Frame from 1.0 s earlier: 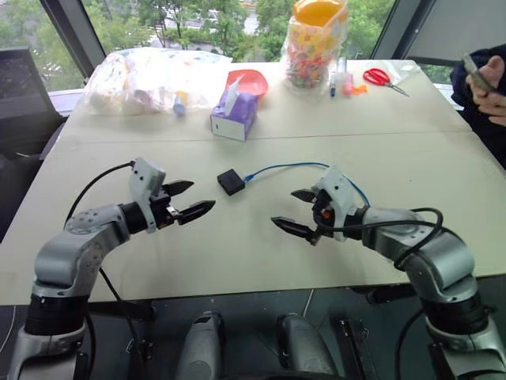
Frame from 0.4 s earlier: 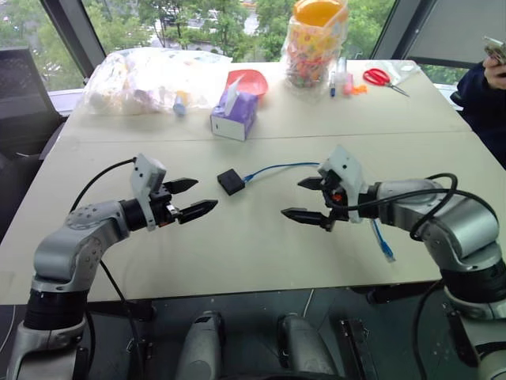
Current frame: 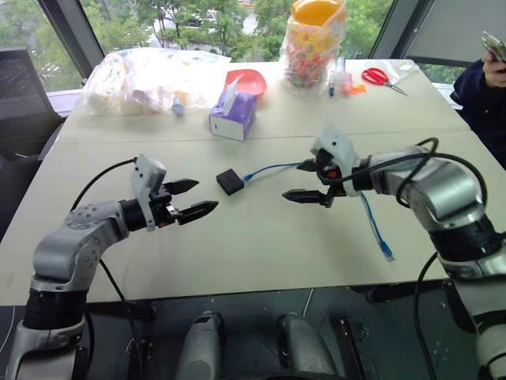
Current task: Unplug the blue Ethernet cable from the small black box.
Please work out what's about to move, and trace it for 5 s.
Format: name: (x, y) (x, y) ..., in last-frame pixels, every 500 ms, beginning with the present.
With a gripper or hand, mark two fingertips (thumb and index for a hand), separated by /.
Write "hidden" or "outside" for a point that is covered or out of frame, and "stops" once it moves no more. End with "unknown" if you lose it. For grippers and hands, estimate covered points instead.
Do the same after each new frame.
small black box: (231, 182) (231, 182) (231, 182) (228, 181) (223, 167) (212, 174) (207, 172) (209, 180) stops
blue Ethernet cable: (335, 182) (335, 182) (335, 182) (335, 184) (333, 181) (329, 189) (327, 189) (326, 194) stops
smartphone: (495, 47) (493, 52) (490, 51) (489, 50) (491, 51) (484, 52) (488, 55) stops
left gripper: (199, 182)/(219, 203) (197, 184)/(217, 204) (186, 184)/(209, 204) (180, 185)/(205, 204) (180, 169)/(202, 188) (204, 164)/(221, 181) (212, 166)/(225, 180) (213, 174)/(224, 185) (217, 178)/(226, 190) stops
right gripper: (296, 167)/(281, 195) (266, 153)/(255, 177) (247, 167)/(243, 195) (243, 180)/(240, 190) (241, 169)/(240, 174) (233, 169)/(235, 176) (231, 167)/(233, 175) (235, 172)/(236, 188) (244, 170)/(243, 200) (239, 175)/(237, 196) (233, 180)/(232, 192)
hand on the left: (488, 54)/(485, 64) (482, 58)/(483, 68) (479, 53)/(481, 64) (477, 53)/(480, 63) (480, 55)/(482, 66) (472, 54)/(476, 65) (476, 57)/(479, 68) stops
hand on the right: (504, 49)/(487, 67) (503, 50)/(485, 70) (500, 45)/(484, 66) (500, 43)/(482, 65) (502, 47)/(485, 68) (496, 43)/(478, 66) (500, 47)/(482, 69) (503, 52)/(483, 69) (501, 51)/(481, 69) stops

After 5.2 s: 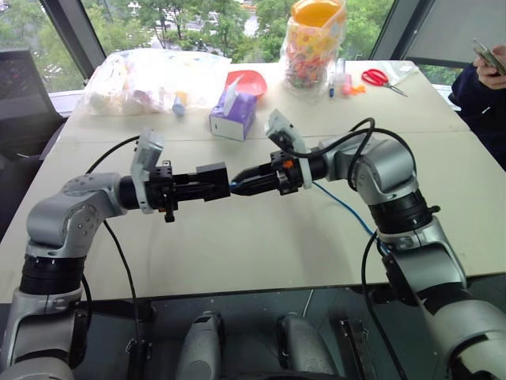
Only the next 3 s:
small black box: (213, 181) (213, 182) (206, 178) (207, 176) (228, 182) (236, 183) (236, 184)
blue Ethernet cable: (326, 196) (326, 197) (333, 195) (347, 189) (354, 187) stops
left gripper: (220, 177)/(229, 189) (220, 178)/(230, 190) (213, 174)/(222, 186) (211, 173)/(220, 184) (229, 179)/(238, 189) (230, 179)/(242, 190) (208, 177)/(228, 198)
right gripper: (231, 182)/(230, 191) (231, 183)/(231, 191) (241, 177)/(241, 184) (264, 159)/(260, 167) (288, 149)/(275, 161) (311, 155)/(289, 170) (308, 169)/(284, 186)

